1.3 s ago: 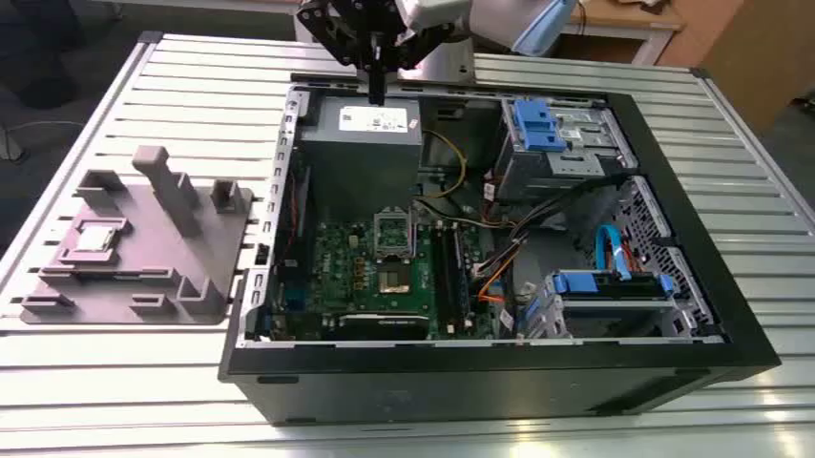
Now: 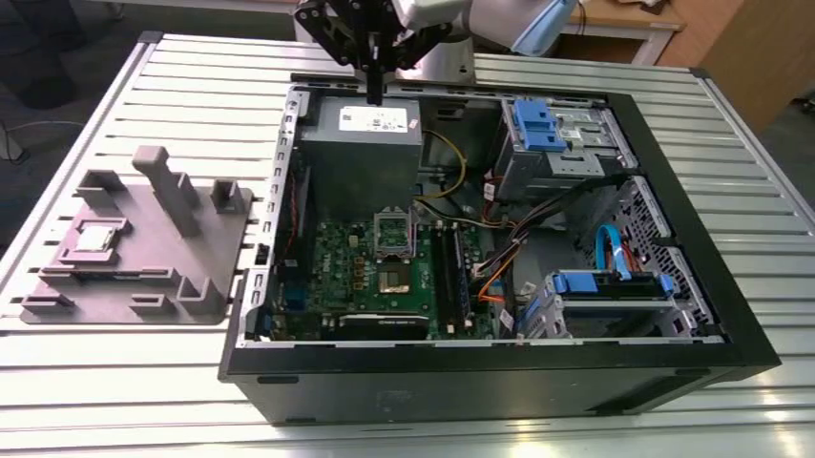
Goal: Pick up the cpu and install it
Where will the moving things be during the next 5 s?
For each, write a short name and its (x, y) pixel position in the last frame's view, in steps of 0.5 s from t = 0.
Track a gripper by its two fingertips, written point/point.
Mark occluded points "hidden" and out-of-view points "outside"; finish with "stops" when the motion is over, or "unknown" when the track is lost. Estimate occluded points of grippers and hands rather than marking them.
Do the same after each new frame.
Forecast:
gripper: (376, 108)/(376, 108) (375, 108)/(374, 108) (372, 108)/(372, 108) (371, 108)/(370, 108) (369, 108)/(368, 108) (367, 108)/(366, 108) (365, 108)/(365, 108) (364, 108)/(363, 108) (362, 108)/(361, 108) stops

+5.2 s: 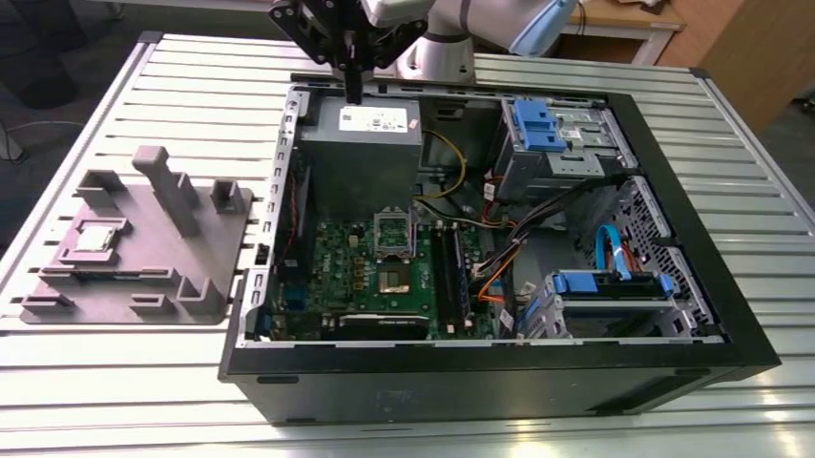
gripper: (356, 108)/(355, 108) (354, 108)/(353, 107) (352, 107)/(352, 107) (350, 107)/(349, 107) (347, 107)/(346, 107) (343, 107)/(343, 107) (340, 107)/(340, 107) (338, 107)/(337, 107) (335, 107)/(334, 107) (331, 107)/(331, 107) (328, 107)/(327, 107)

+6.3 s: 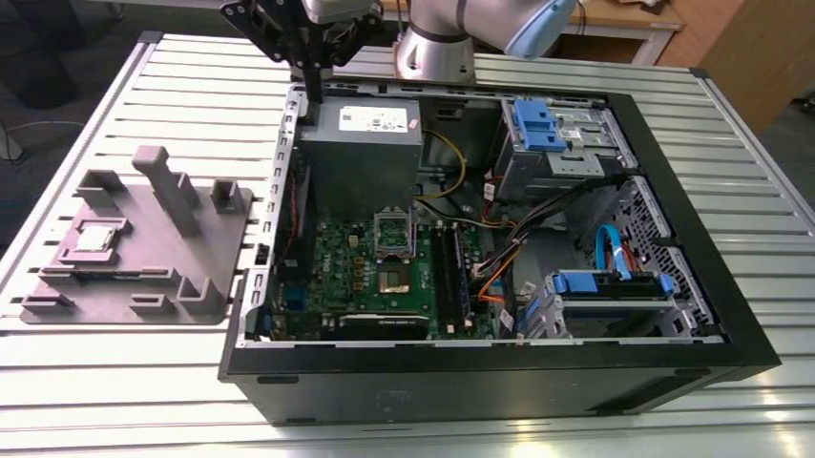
gripper: (319, 107)/(318, 107) (316, 107)/(315, 107) (312, 107)/(312, 107) (309, 107)/(308, 106) (305, 106)/(305, 106) (302, 106)/(301, 106) (298, 106)/(298, 106) (295, 106)/(294, 106) (291, 106)/(290, 106) (287, 106)/(286, 106) (282, 106)/(281, 106)

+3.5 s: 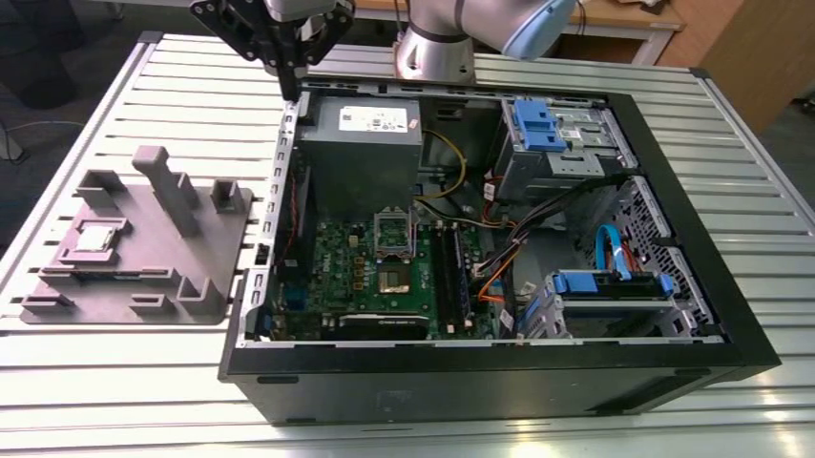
gripper: (295, 106)/(294, 106) (291, 106)/(290, 106) (287, 106)/(286, 106) (282, 106)/(281, 106) (277, 106)/(276, 106) (272, 106)/(271, 106) (267, 106)/(266, 106) (262, 106)/(261, 106) (257, 105)/(256, 105) (252, 105)/(251, 105) (247, 105)/(247, 105)

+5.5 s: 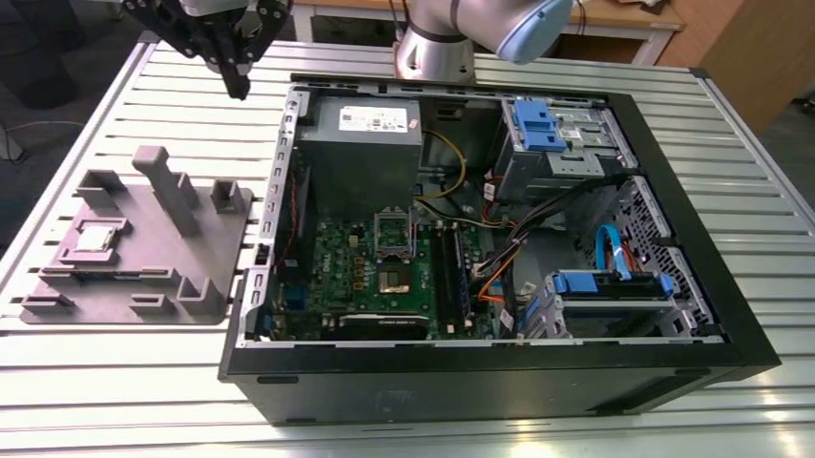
gripper: (243, 105)/(242, 105) (237, 105)/(237, 105) (232, 105)/(231, 105) (226, 105)/(225, 105) (219, 105)/(219, 105) (213, 104)/(212, 104) (207, 104)/(206, 104) (200, 104)/(199, 104) (194, 104)/(193, 104) (187, 104)/(187, 104) (181, 104)/(180, 104)

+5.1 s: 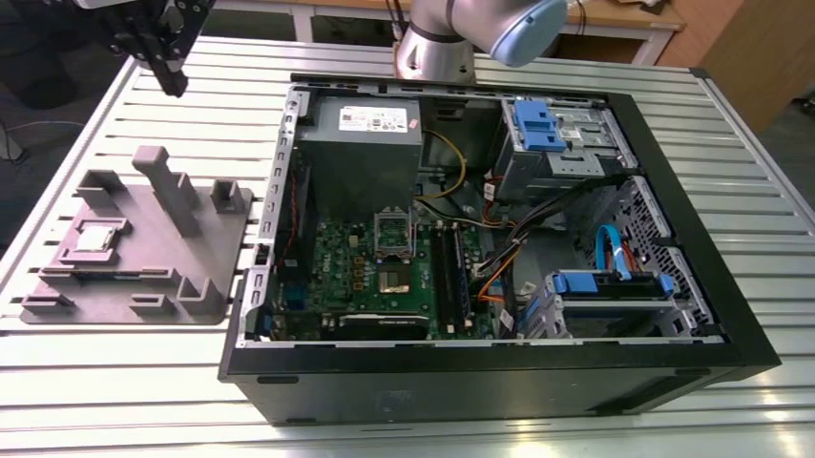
gripper: (179, 104)/(179, 104) (171, 104)/(170, 104) (161, 104)/(161, 104) (153, 104)/(152, 104) (144, 104)/(144, 104) (138, 104)/(137, 104) (131, 104)/(131, 104) stops

